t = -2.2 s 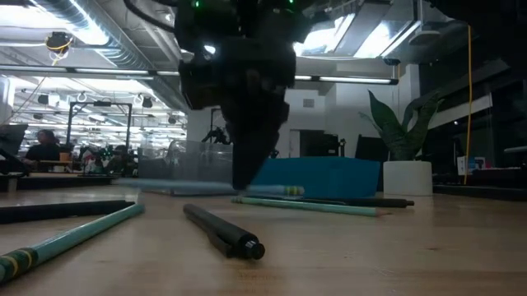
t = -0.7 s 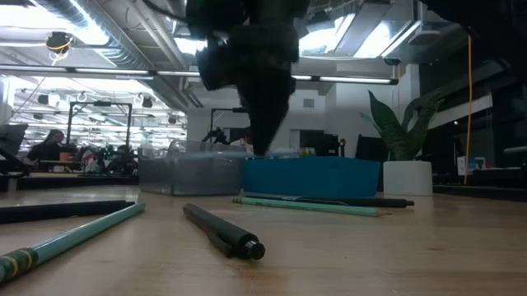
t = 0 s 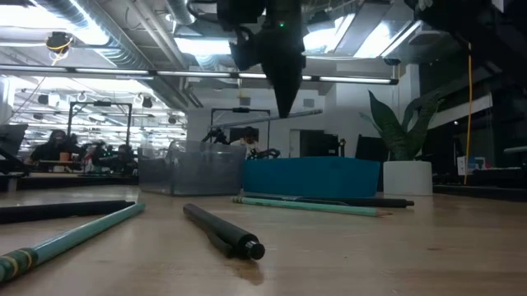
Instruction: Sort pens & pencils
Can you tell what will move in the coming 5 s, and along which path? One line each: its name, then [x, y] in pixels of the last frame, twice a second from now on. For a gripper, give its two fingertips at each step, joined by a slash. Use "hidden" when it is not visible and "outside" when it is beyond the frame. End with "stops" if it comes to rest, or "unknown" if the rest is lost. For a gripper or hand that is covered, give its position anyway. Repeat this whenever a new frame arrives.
light blue pencil: [265, 119] [274, 127] [282, 133] [285, 134] [285, 134] [286, 135] [286, 135] [345, 146] [336, 150] [317, 153] hidden
robot's right gripper: [284, 118]/[284, 118] [288, 125]/[289, 126] [296, 131]/[297, 132] [297, 132]/[297, 132] [298, 133]/[298, 133] [298, 133]/[298, 133] [298, 133]/[298, 134] [357, 146]/[357, 146] [339, 151]/[339, 151] [324, 155]/[324, 155] [320, 164]/[320, 164]

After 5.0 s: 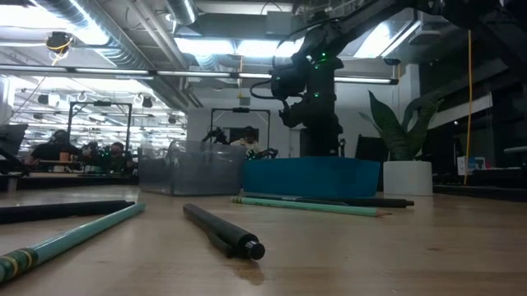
robot's left gripper: outside outside outside outside outside [129, 120]/[132, 115] [120, 136]/[128, 131] [112, 187]/[122, 184] [108, 179]/[119, 175] [84, 171]/[98, 167] [116, 174]/[130, 170]
robot's right gripper: [320, 164]/[320, 164] [318, 164]/[320, 164] [321, 138]/[326, 142] [312, 93]/[310, 105] outside outside outside outside outside outside [295, 6]/[295, 10]

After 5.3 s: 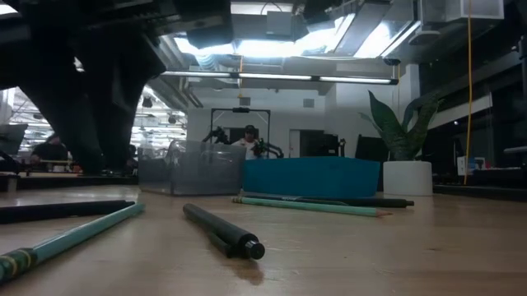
robot's left gripper: [97, 174]/[112, 171] [88, 177]/[103, 174] [103, 184]/[118, 181] [96, 196]/[112, 191] [69, 161]/[89, 155] [36, 148]/[58, 140] [110, 173]/[125, 168] [92, 173]/[106, 168] [39, 175]/[57, 170] [77, 169]/[93, 164] [86, 166]/[100, 161]

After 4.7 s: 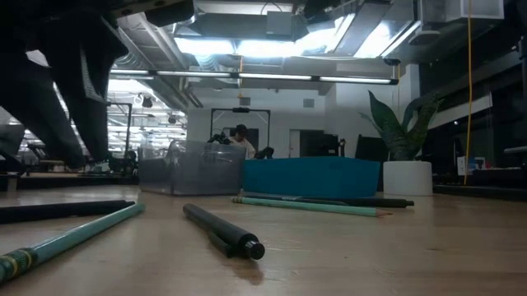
mint green pencil: [69, 238] [69, 238] [69, 238] [69, 238] [69, 238] [69, 238] [69, 238] [69, 238] [69, 238] [68, 235] [79, 227]
robot's left gripper: [84, 167]/[99, 162] [87, 166]/[99, 162] [110, 158]/[121, 153] [86, 170]/[111, 161] [126, 179]/[148, 173] [102, 183]/[125, 177] [84, 219]/[108, 215] [90, 224]/[114, 220] [80, 236]/[106, 233] [84, 237]/[101, 235] [107, 233]/[110, 232]

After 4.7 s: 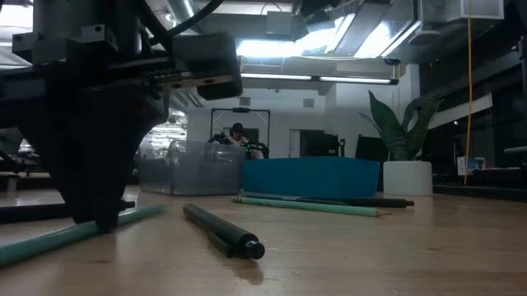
mint green pencil: [71, 234] [84, 223] [56, 214] [56, 213] [56, 213] [56, 213] [55, 213] [52, 214] [48, 215] [52, 216] [63, 216]
black pen: [59, 210] [59, 210] [41, 209] [43, 208] [43, 208] [43, 208] [42, 208] [39, 208] stops
robot's left gripper: [97, 236]/[100, 236] [119, 207]/[120, 207] [133, 175]/[134, 175] [81, 176]/[84, 176] [53, 191]/[70, 191] [38, 198]/[55, 199] [35, 201]/[52, 202] [21, 222]/[40, 223] [16, 224]/[34, 225] [39, 222]/[48, 223] [74, 216]/[81, 216]

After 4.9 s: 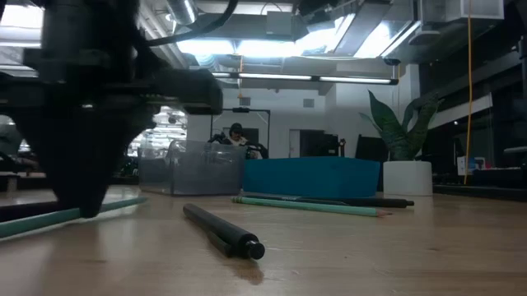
mint green pencil: [63, 216] [64, 216] [81, 192] [97, 167] [111, 146] [125, 136] [155, 118] [193, 77] [207, 44] [209, 31] [209, 27]
robot's left gripper: [74, 216]/[83, 216] [75, 217]/[83, 217] [96, 212]/[105, 211] [122, 183]/[129, 182] [135, 136]/[143, 135] [140, 137]/[147, 138] [170, 120]/[176, 120] [199, 74]/[204, 74] [208, 44]/[213, 42] [210, 30]/[215, 27] [213, 27]/[218, 25]
robot's right gripper: [300, 13]/[300, 16] [300, 13]/[300, 17] [300, 13]/[300, 17] [300, 13]/[301, 17] [304, 22]/[305, 25] [309, 33]/[311, 36] [317, 43]/[320, 45] [313, 63]/[315, 66] [284, 55]/[284, 61] [267, 22]/[265, 30] outside

